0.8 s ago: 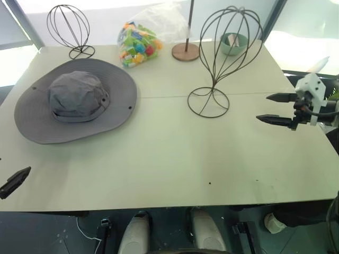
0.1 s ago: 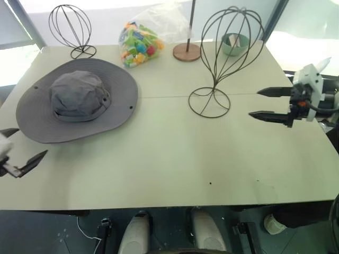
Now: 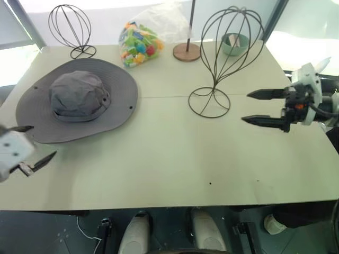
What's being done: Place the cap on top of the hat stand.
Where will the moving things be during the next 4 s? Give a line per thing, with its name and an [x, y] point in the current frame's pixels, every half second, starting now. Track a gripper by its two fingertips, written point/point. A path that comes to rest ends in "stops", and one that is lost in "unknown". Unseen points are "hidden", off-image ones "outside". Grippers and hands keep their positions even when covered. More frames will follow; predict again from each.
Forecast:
gray wide-brimmed hat: [77, 100] [77, 100] [91, 89] [106, 78] [138, 59] [180, 54] [223, 48] [233, 54] [231, 60]
left gripper: [34, 127]/[57, 151] [74, 121]/[83, 140] [86, 106]/[92, 118] [98, 91]/[101, 97] [121, 69]/[123, 71] [157, 58]/[157, 61] [194, 48]/[192, 50] [194, 67]/[192, 69] [193, 75]/[190, 84]
right gripper: [246, 95]/[241, 118] [228, 104]/[224, 133] [231, 97]/[225, 127] [234, 91]/[227, 121] [238, 87]/[229, 116] outside outside outside outside

